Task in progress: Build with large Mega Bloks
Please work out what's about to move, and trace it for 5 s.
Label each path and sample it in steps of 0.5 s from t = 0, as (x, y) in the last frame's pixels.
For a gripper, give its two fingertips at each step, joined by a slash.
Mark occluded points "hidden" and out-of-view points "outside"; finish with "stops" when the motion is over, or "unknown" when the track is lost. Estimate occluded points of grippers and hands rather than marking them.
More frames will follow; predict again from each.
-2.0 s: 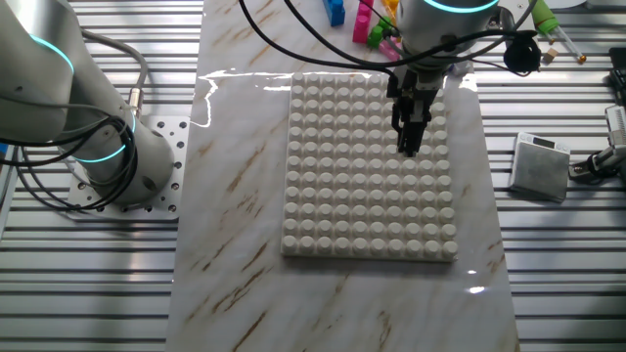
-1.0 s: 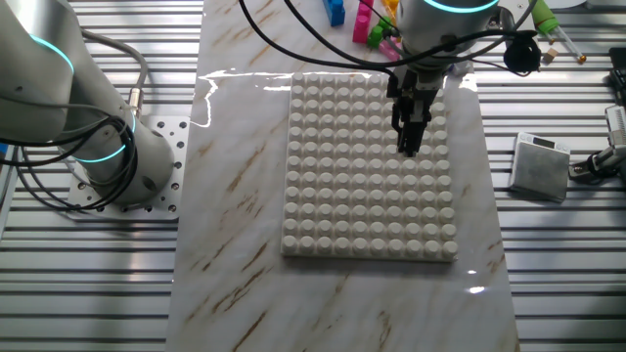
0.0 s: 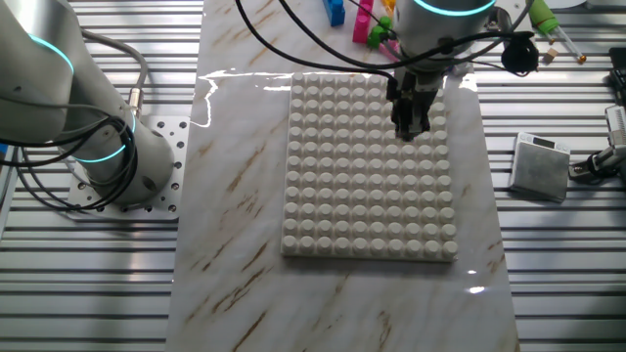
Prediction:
gripper: (398, 117)/(400, 137) (398, 127)/(398, 127) (398, 127)/(398, 127) (398, 127)/(398, 127) (399, 129)/(399, 129) (412, 134)/(412, 134) (420, 139)/(420, 139) (416, 138)/(416, 138) (416, 138)/(416, 138) (416, 137)/(416, 137) (417, 123)/(417, 123)

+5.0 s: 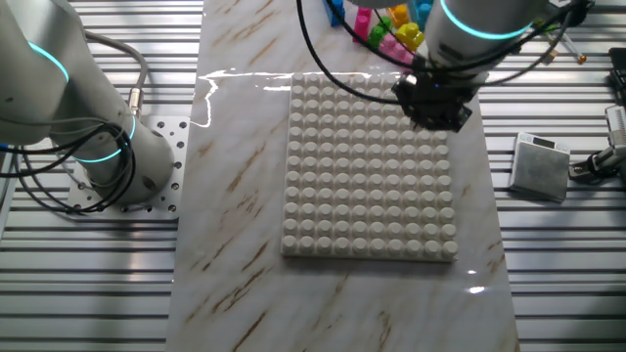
gripper: (416, 126)/(416, 126) (415, 102)/(415, 102) (409, 85)/(409, 85) (408, 85)/(408, 85) (409, 82)/(409, 82) (417, 65)/(417, 65) (417, 40)/(417, 40) (412, 40)/(412, 40) (413, 40)/(413, 40) (413, 35)/(413, 35) (409, 30)/(409, 30)

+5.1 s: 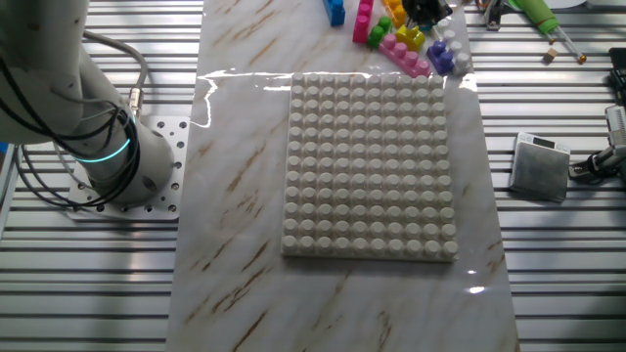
gripper: (407, 29)/(407, 29) (405, 22)/(408, 27) (402, 20)/(413, 32) (405, 23)/(417, 35) (407, 25)/(419, 36) (406, 26)/(418, 37) (406, 27)/(418, 38) (408, 29)/(416, 36) (410, 24)/(417, 31) (409, 13)/(416, 20) (406, 14)/(414, 21)

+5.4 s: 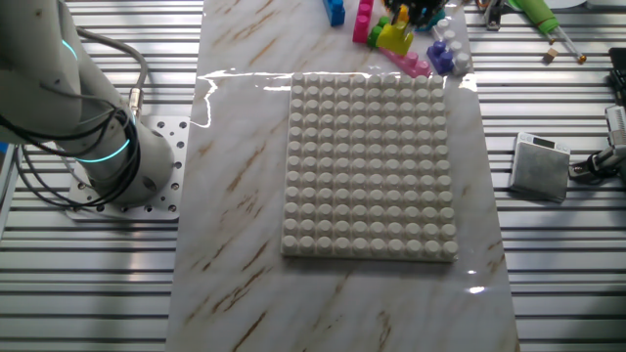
yellow block: (394, 38) (389, 52) (387, 55) (388, 56) (388, 65) (388, 80) (388, 96) (391, 108) (390, 112) stops
gripper: (393, 29)/(402, 35) (385, 43)/(396, 48) (386, 43)/(396, 49) (386, 43)/(396, 49) (386, 44)/(396, 50) (384, 61)/(395, 66) (385, 85)/(397, 87) (388, 102)/(400, 103) (388, 102)/(400, 105) stops

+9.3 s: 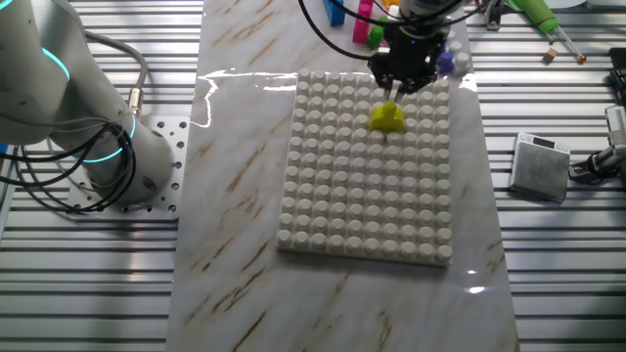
gripper: (390, 99)/(392, 99) (380, 99)/(402, 103) (375, 102)/(405, 107) (375, 103)/(404, 108) (378, 106)/(398, 109) (382, 108)/(394, 110) stops

